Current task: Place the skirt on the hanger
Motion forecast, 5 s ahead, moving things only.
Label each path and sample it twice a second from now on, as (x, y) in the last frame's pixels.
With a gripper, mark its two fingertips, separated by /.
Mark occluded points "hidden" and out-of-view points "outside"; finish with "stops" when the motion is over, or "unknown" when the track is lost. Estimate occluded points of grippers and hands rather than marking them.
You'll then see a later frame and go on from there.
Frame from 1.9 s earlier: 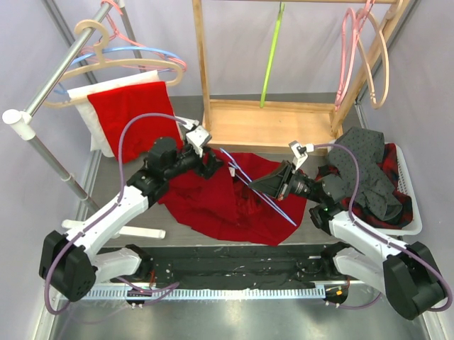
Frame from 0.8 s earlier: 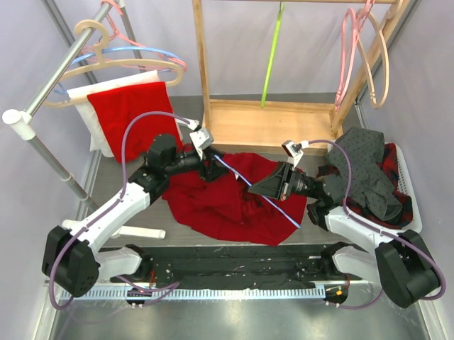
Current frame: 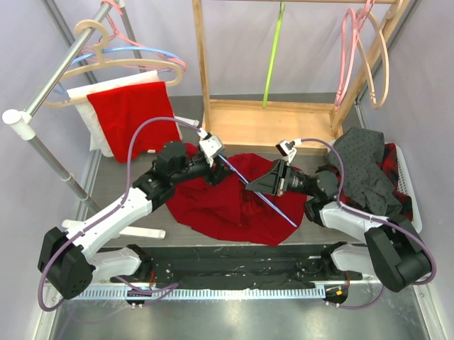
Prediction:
red skirt: (236, 196) (236, 197) (236, 198) (236, 199) (237, 200) (235, 200) (233, 201) (233, 202) (233, 202) (231, 205) (226, 206)
light blue wire hanger: (242, 178) (242, 181) (241, 181) (241, 184) (242, 188) (241, 188) (243, 193) (245, 196) (246, 198) (241, 187) (231, 176)
robot's left gripper: (227, 159)/(234, 171) (233, 166)/(236, 173) (238, 164)/(242, 175) (239, 172)/(241, 178) (239, 178)/(241, 183) (239, 182)/(240, 185) (240, 187)/(241, 190) (236, 179)/(243, 191) (241, 186)/(244, 193) (244, 192)/(244, 193) (224, 171)/(225, 172)
robot's right gripper: (246, 187)/(246, 187) (246, 187)/(246, 187) (245, 188)/(245, 188) (246, 188)/(246, 188) (244, 172)/(245, 172) (250, 174)/(256, 168) (242, 182)/(243, 182) (246, 186)/(246, 186) (248, 183)/(248, 183) (250, 183)/(253, 180) (264, 166)/(278, 162)

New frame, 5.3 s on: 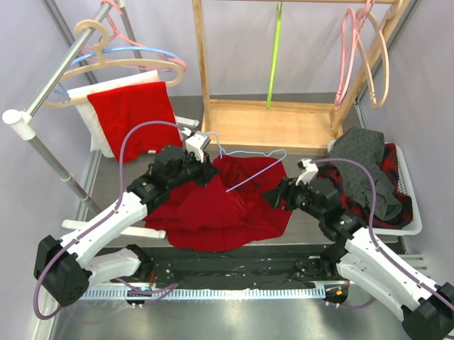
red skirt: (221, 205) (219, 205) (214, 205) (215, 203) (218, 203) (229, 198) (239, 194) (240, 192) (243, 190) (239, 195) (237, 196)
light blue wire hanger: (224, 172) (222, 172) (220, 173) (216, 174) (215, 174) (224, 169) (233, 166) (235, 166) (238, 165) (233, 167) (230, 166)
robot's left gripper: (216, 169)/(218, 170) (214, 169)/(215, 169) (211, 171)/(213, 172) (204, 171)/(206, 172) (204, 173)/(205, 174) (210, 163)/(211, 164) (216, 164)/(218, 165) (213, 165)/(215, 166) (217, 163)/(219, 164) (209, 165)/(210, 166) (205, 162)/(206, 163)
robot's right gripper: (262, 195)/(275, 193) (257, 201)/(265, 201) (259, 190)/(259, 190) (270, 156)/(270, 156) (275, 152)/(275, 152) (285, 140)/(285, 140) (301, 139)/(301, 139) (301, 139)/(301, 139) (291, 141)/(291, 141) (297, 147)/(297, 147) (295, 146)/(295, 146)

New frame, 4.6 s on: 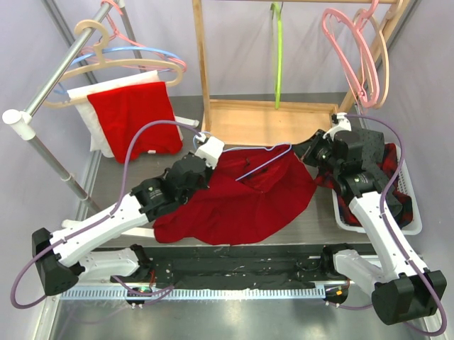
red skirt: (237, 197) (237, 196) (240, 196) (240, 195) (245, 192) (245, 191) (247, 190) (251, 189) (253, 188) (251, 191) (248, 196)
light blue wire hanger: (230, 167) (230, 165) (233, 165) (235, 168) (239, 163) (235, 159) (237, 159) (241, 161) (246, 161) (244, 164) (241, 167)
robot's left gripper: (207, 164)/(208, 165) (205, 162)/(206, 162) (206, 160)/(208, 161) (209, 163)/(211, 164) (214, 160)/(216, 161) (209, 156)/(211, 157) (207, 155)/(208, 155) (212, 158)/(214, 159) (220, 163)/(222, 164) stops
robot's right gripper: (295, 147)/(295, 147) (295, 145)/(295, 145) (300, 144)/(300, 144) (301, 144)/(301, 144) (305, 138)/(305, 138) (302, 137)/(302, 137) (301, 134)/(301, 134) (305, 132)/(305, 132) (302, 130)/(302, 130) (284, 149)/(284, 149) (281, 149)/(290, 153)

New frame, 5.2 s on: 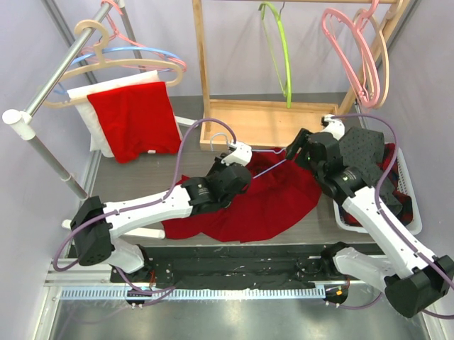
red skirt: (247, 197) (245, 198) (245, 198) (243, 198) (241, 198) (242, 197) (244, 195) (246, 194) (250, 189) (249, 186) (245, 188)
light blue wire hanger: (240, 168) (240, 171) (238, 170) (236, 167) (233, 171) (230, 172) (228, 172) (231, 172) (235, 167) stops
robot's left gripper: (217, 164)/(219, 165) (216, 168)/(217, 168) (215, 168)/(216, 169) (212, 167)/(214, 168) (208, 171)/(210, 172) (204, 171)/(206, 171) (204, 173)/(206, 173) (206, 174)/(208, 175) (217, 161)/(219, 162) (227, 151)/(229, 152) (231, 164)/(232, 165)
robot's right gripper: (288, 149)/(306, 155) (287, 178)/(298, 180) (281, 194)/(293, 197) (284, 189)/(288, 191) (290, 175)/(290, 175) (292, 158)/(292, 158) (292, 150)/(292, 150) (288, 143)/(288, 143) (272, 151)/(272, 151) (258, 153)/(258, 153) (257, 173)/(259, 172)

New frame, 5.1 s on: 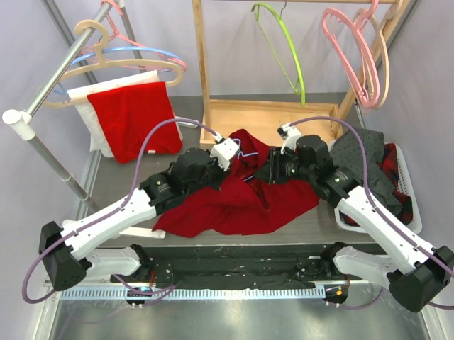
red skirt: (242, 190) (240, 194) (239, 198) (238, 198) (239, 204) (244, 210) (253, 208) (257, 205) (253, 190) (250, 168) (256, 194)
light blue wire hanger: (235, 169) (235, 176) (235, 181) (235, 183) (236, 189) (239, 193) (243, 186) (245, 178) (243, 159) (240, 142) (246, 173)
robot's left gripper: (229, 168)/(230, 170) (231, 183)/(232, 184) (228, 186)/(230, 187) (229, 188)/(230, 189) (227, 191)/(228, 192) (209, 179)/(222, 190) (201, 178)/(210, 182) (183, 167)/(203, 172) (186, 143)/(214, 156) (199, 137)/(221, 159) (226, 156)/(237, 182)
robot's right gripper: (255, 175)/(261, 173) (241, 175)/(248, 166) (240, 182)/(244, 174) (241, 179)/(246, 163) (238, 187)/(239, 177) (241, 183)/(241, 183) (247, 179)/(247, 179) (250, 176)/(250, 176) (247, 149)/(247, 149) (241, 138)/(241, 138) (249, 166)/(249, 166)

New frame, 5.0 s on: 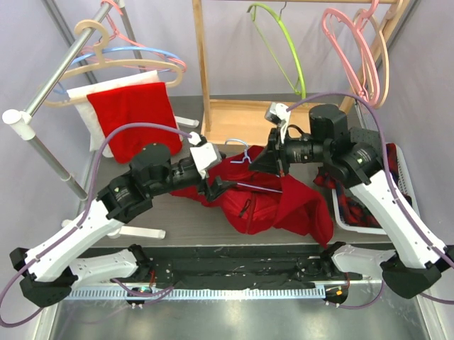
red skirt: (257, 193) (251, 202) (249, 207) (243, 212) (231, 216) (230, 213) (246, 193) (255, 155) (255, 112) (252, 89) (236, 94)
light blue wire hanger: (246, 172) (249, 184) (247, 189) (241, 194) (226, 198) (222, 185) (232, 153) (241, 104) (246, 52) (245, 33) (229, 38)
robot's left gripper: (226, 156)/(237, 182) (234, 166)/(240, 188) (244, 189)/(244, 190) (233, 193)/(233, 194) (218, 195)/(218, 196) (210, 167)/(221, 192) (180, 140)/(208, 151) (167, 138)/(198, 146) (168, 142)/(198, 149) (169, 145)/(199, 152) (170, 147)/(200, 154)
robot's right gripper: (249, 166)/(249, 166) (252, 184)/(252, 184) (253, 187)/(253, 187) (255, 194)/(256, 179) (255, 196)/(256, 186) (253, 188)/(253, 187) (263, 164)/(263, 164) (271, 102)/(272, 102) (264, 64)/(264, 64) (257, 40)/(257, 40) (233, 53)/(233, 53)

